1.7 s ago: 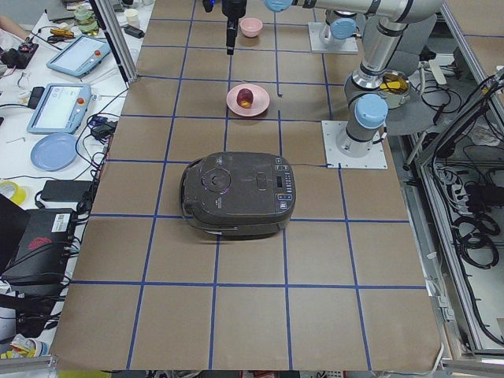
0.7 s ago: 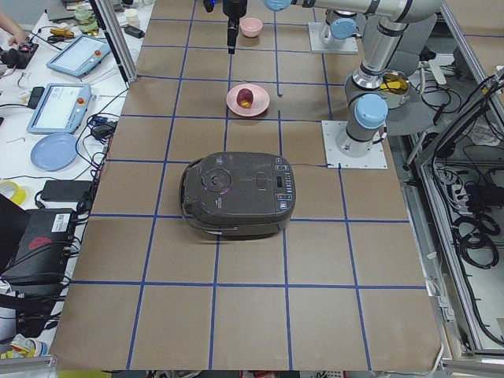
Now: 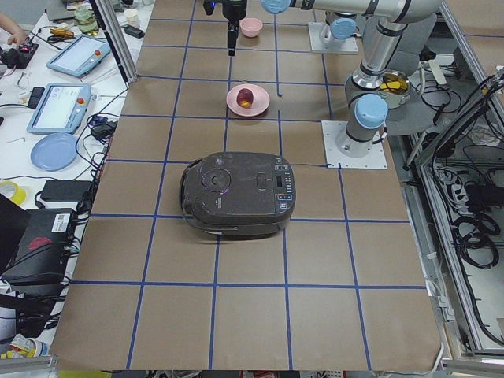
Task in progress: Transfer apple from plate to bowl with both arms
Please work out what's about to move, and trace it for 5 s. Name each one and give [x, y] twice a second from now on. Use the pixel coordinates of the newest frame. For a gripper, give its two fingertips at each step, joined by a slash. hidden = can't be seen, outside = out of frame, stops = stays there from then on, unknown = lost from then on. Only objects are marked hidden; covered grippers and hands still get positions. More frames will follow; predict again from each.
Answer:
red apple: [245, 98] [245, 98] [245, 98] [245, 98] [245, 98] [245, 98] [244, 95] [240, 81] [236, 67] [233, 58] [232, 58]
left gripper: [232, 56]/[232, 49] [232, 65]/[233, 57] [233, 74]/[233, 66] [237, 90]/[238, 81] [241, 101]/[241, 91] [243, 103]/[243, 94] [243, 103]/[243, 93] [239, 88]/[239, 79] [235, 74]/[235, 64] [233, 65]/[233, 56] [232, 65]/[232, 56]
right gripper: outside outside outside outside outside outside [245, 16]/[244, 10] [247, 19]/[246, 14] [249, 22]/[248, 18] [249, 24]/[249, 21] [248, 26]/[248, 23]

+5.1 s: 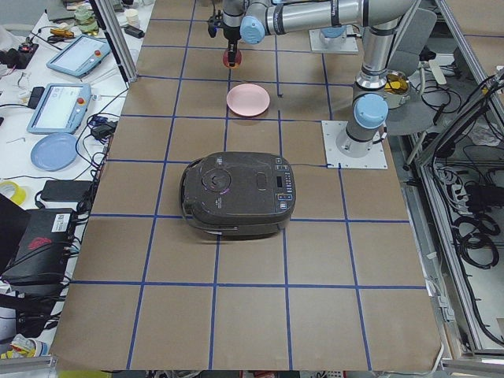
red apple: [232, 57] [232, 57] [234, 55] [235, 52] [237, 49] [240, 45] [243, 46] [246, 50] [249, 53] stops
left gripper: [232, 65]/[232, 56] [232, 65]/[232, 56] [234, 62]/[234, 53] [236, 59]/[236, 50] [238, 56]/[238, 47] [242, 52]/[240, 43] [245, 53]/[243, 44] [248, 56]/[246, 48] [250, 59]/[249, 51] [250, 59]/[249, 51] [246, 57]/[245, 49]
right gripper: [248, 27]/[248, 24] [247, 41]/[247, 38] [247, 38]/[247, 35] [246, 33]/[246, 29] [246, 28]/[246, 24] outside outside outside outside outside outside

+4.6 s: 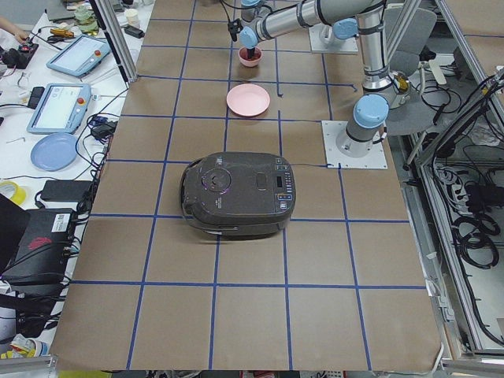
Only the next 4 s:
left gripper: [250, 59]/[249, 51] [246, 56]/[245, 49] [241, 53]/[241, 46] [237, 52]/[238, 45] [237, 56]/[239, 49] stops

